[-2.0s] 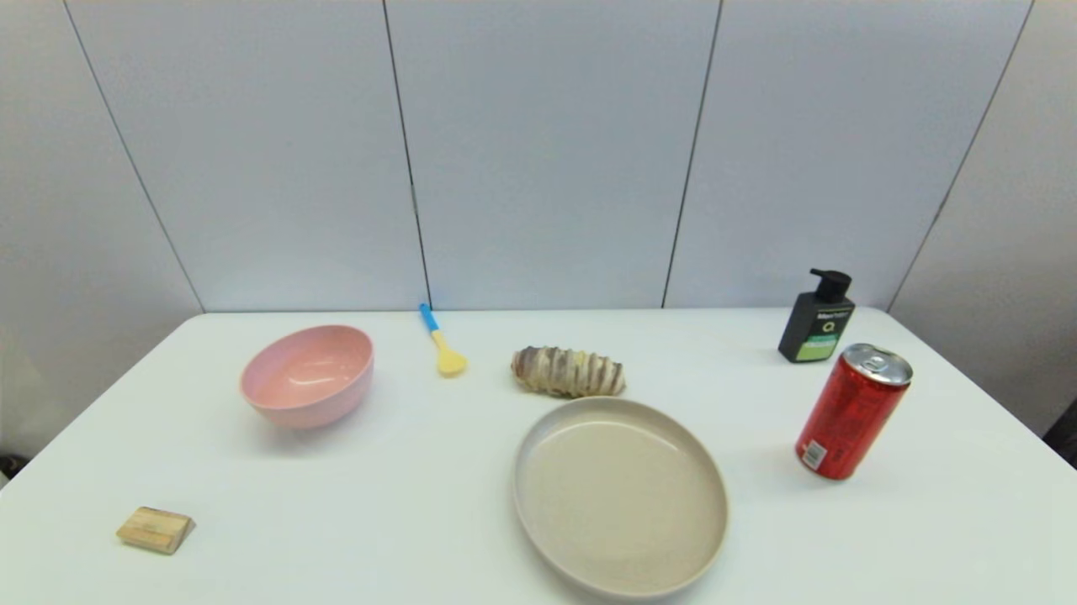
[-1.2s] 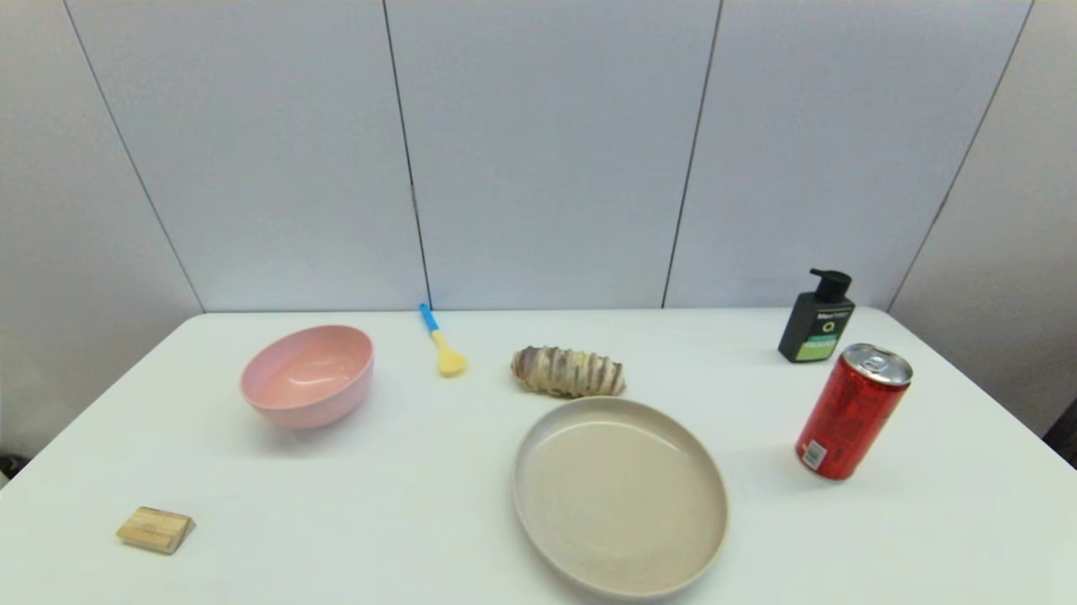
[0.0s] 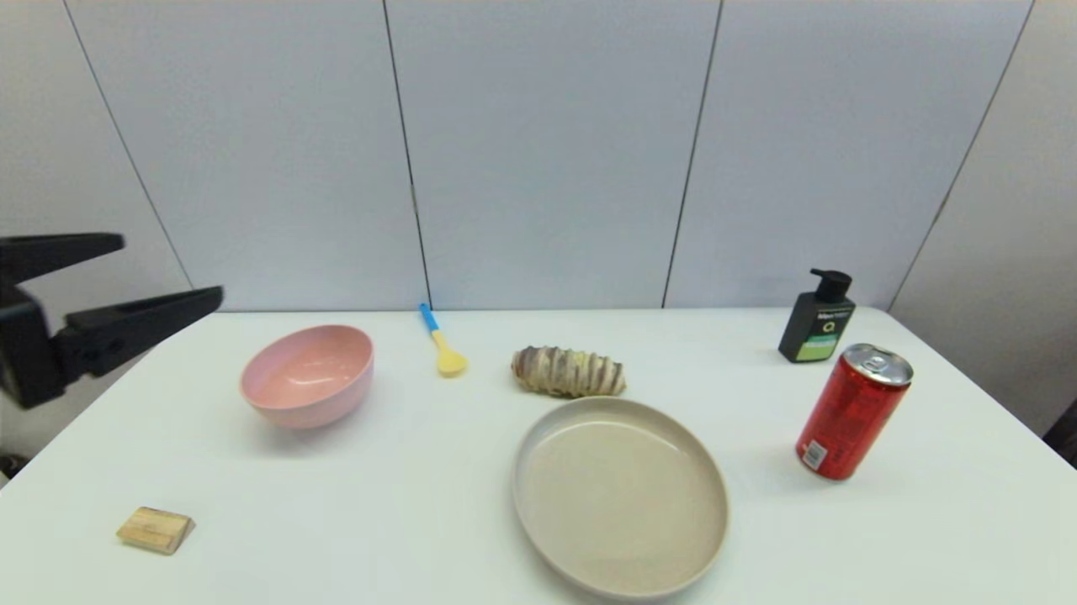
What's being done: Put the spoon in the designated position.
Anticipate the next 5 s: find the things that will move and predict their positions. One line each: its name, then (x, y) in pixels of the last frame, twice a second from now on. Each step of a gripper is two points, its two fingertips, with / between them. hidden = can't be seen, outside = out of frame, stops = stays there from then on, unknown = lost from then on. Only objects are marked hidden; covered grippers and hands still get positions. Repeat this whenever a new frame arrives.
robot's left gripper: (133, 245)/(229, 298) (374, 208)/(458, 236) (436, 251)/(509, 272) (448, 300)/(515, 304) (419, 315)/(483, 312) (402, 328)/(463, 316) (410, 345)/(471, 334) (407, 345)/(468, 334) (417, 346)/(477, 336) (412, 345)/(471, 334) (424, 345)/(456, 339)

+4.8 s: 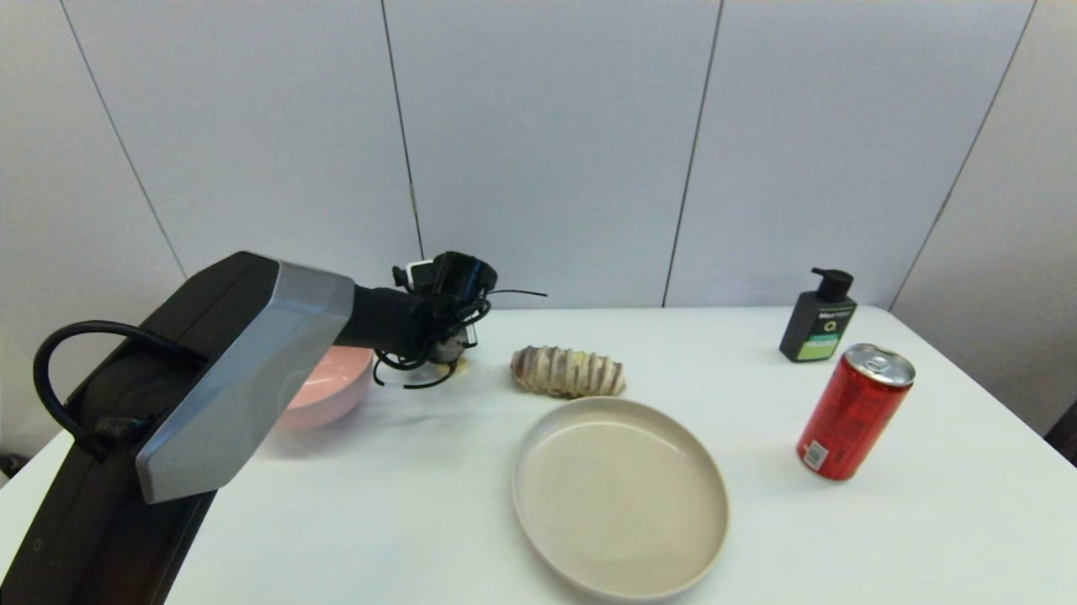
yellow spoon with blue handle: (443, 343) hidden hidden hidden (377, 336) (396, 340) (428, 346) (436, 358) (428, 374) (421, 390) (414, 395)
robot's left gripper: (418, 344)/(462, 336) (436, 344)/(445, 343) (438, 339)/(443, 338) (435, 307)/(437, 307) (390, 320)/(393, 320) (400, 335)/(404, 335) (439, 337)/(442, 338) (455, 353)/(458, 354) (437, 358)/(440, 358) (422, 360)/(435, 361) (401, 354)/(452, 359)

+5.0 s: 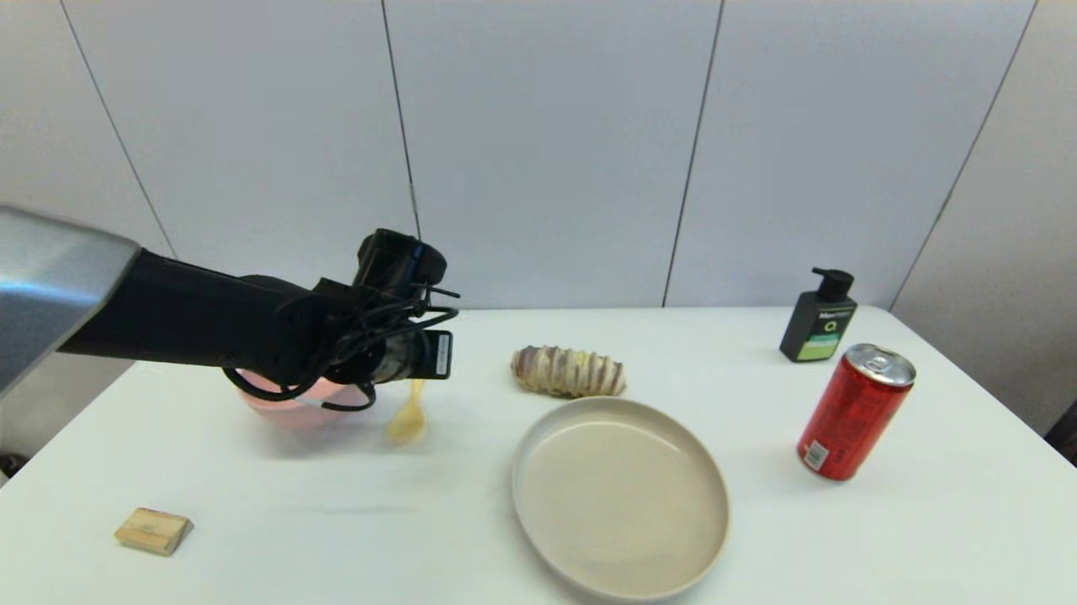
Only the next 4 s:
robot's left gripper: (401, 354)/(452, 359) (380, 312)/(457, 318) (234, 250)/(342, 253) (31, 359)/(165, 368) outside/(55, 491) outside outside outside outside

